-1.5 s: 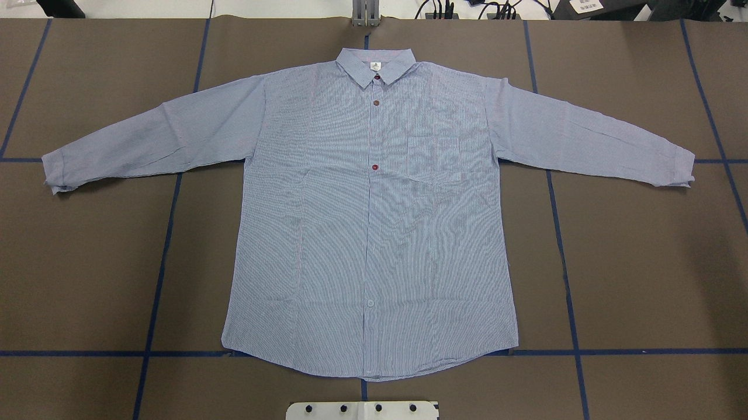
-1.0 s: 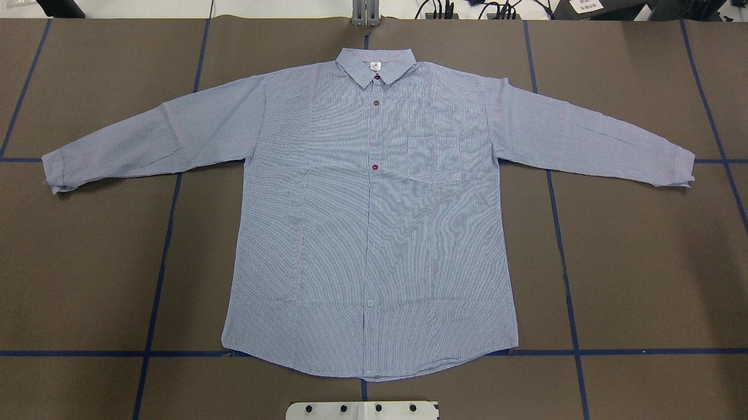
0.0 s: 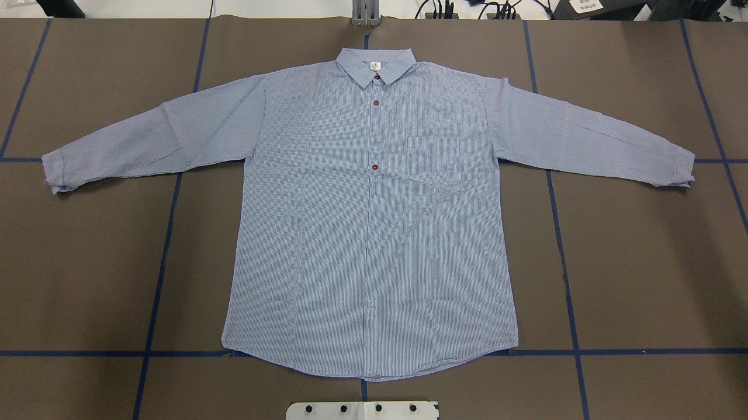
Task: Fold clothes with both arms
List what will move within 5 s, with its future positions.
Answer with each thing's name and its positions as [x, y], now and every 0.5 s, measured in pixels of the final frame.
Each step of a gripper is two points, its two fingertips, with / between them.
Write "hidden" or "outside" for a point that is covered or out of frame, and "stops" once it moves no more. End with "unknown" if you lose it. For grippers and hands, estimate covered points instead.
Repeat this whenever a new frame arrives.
robot's right gripper: outside outside [743, 162]/outside [692, 175]/[724, 160] [671, 177]/[699, 161] [677, 183]/[700, 168] [679, 185]/[699, 171] [678, 187]/[695, 174] [681, 187]/[691, 180] [686, 186]/[687, 186] [670, 147]/[670, 147]

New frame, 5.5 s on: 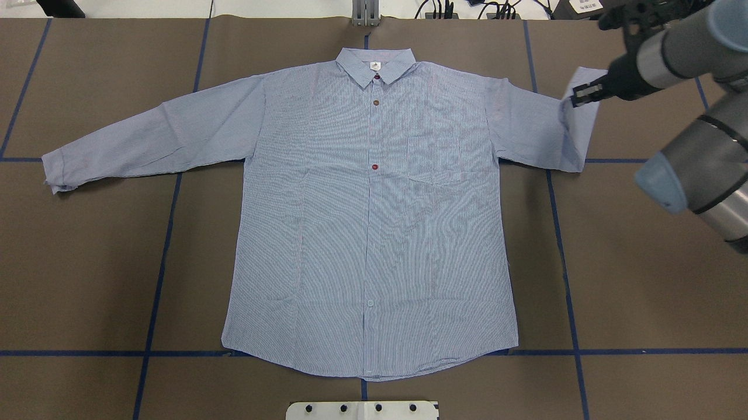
robot's left gripper: outside outside outside outside outside outside outside [17, 140]/[55, 154] [25, 160]/[63, 173] [40, 171]/[77, 186] [50, 178]/[82, 192]
robot's right gripper: [564, 102]/[564, 102] [413, 90]/[414, 90] [326, 98]/[327, 98] [301, 120]/[302, 120] [264, 120]/[300, 120] [292, 92]/[338, 96] [402, 84]/[451, 83] [572, 90]/[620, 78] [668, 104]/[713, 88] stops

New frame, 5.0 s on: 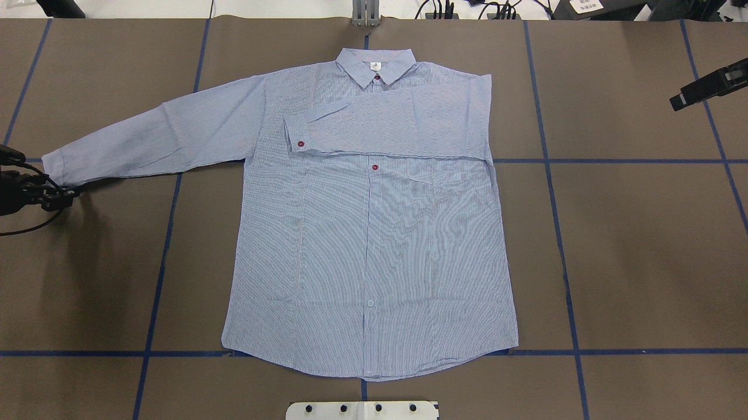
light blue striped shirt: [347, 210] [347, 210] [347, 210] [348, 210] [358, 211] [363, 213] [367, 215] stops
robot's left gripper: [51, 178]/[82, 192] [65, 180]/[80, 187] [76, 179]/[77, 179] [77, 141]/[78, 142] [159, 84]/[161, 85] [300, 96]/[302, 97] [362, 102]/[364, 102] [392, 119]/[394, 119] [408, 131]/[418, 132] [417, 139]/[458, 142] [401, 129]/[444, 132]

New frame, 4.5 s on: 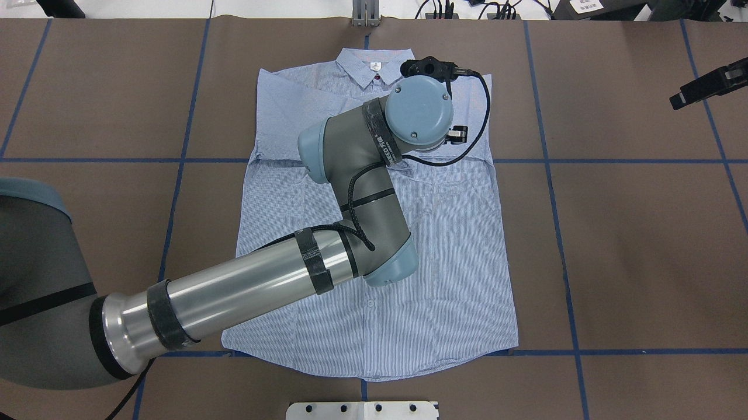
robot's left gripper: [417, 139]/[458, 142] [401, 129]/[444, 132] [383, 118]/[423, 114] [375, 124]/[413, 118] [385, 140]/[423, 134] [394, 151]/[432, 145] [424, 167]/[464, 160] [460, 180]/[503, 172] [449, 181]/[492, 175] [362, 187]/[407, 193] [239, 202]/[285, 214]
robot's right gripper: [673, 103]/[718, 88] [673, 103]/[718, 88] [673, 102]/[718, 87] [673, 102]/[718, 87] [673, 103]/[718, 88] [674, 104]/[719, 89] [675, 104]/[720, 89] [675, 104]/[720, 89] [654, 104]/[701, 94] [547, 149]/[594, 147] [476, 230]/[523, 234]

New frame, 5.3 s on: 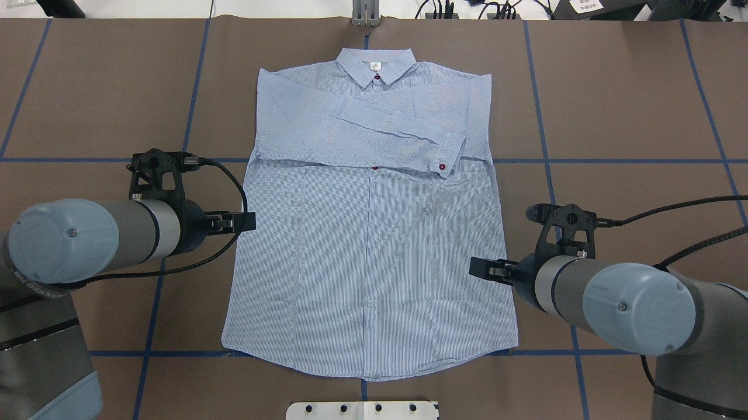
robot's left gripper: [206, 220]/[252, 219] [203, 276]/[247, 272] [214, 318]/[251, 313] [219, 329]/[244, 327] [222, 332]/[240, 332] [223, 337]/[241, 337] [223, 339]/[240, 339] [231, 339]/[232, 339] [235, 339]/[235, 338] [237, 337]/[238, 337] [238, 331]/[239, 331]
robot's right gripper: [478, 264]/[527, 271] [482, 284]/[532, 294] [481, 284]/[531, 294] [480, 284]/[530, 294] [480, 284]/[530, 294] [480, 284]/[530, 294] [480, 284]/[530, 294] [480, 283]/[530, 293] [491, 290]/[540, 299] [515, 310]/[560, 318] [514, 333]/[538, 338]

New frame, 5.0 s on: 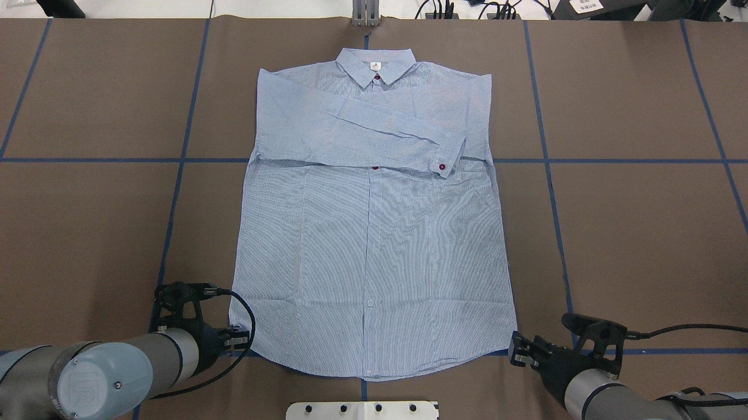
light blue striped shirt: [370, 217] [370, 217] [370, 217] [370, 217] [374, 241] [366, 279] [365, 236] [365, 217] [366, 207] [366, 201] [366, 198]
robot's left gripper: [239, 331]/[239, 331] [240, 327]/[240, 327] [240, 327]/[240, 327] [247, 325]/[247, 325] [227, 346]/[228, 346] [188, 338]/[188, 338] [232, 245]/[233, 245] [222, 167]/[223, 167] [244, 142]/[244, 142] stops
robot's right gripper: [513, 334]/[535, 339] [499, 340]/[517, 343] [502, 339]/[517, 342] [506, 332]/[507, 332] [533, 315]/[534, 315] [564, 318]/[565, 319] [513, 244]/[514, 244] [502, 163]/[503, 164] [489, 138]/[490, 139] [485, 131]/[485, 131] [494, 124]/[497, 124]

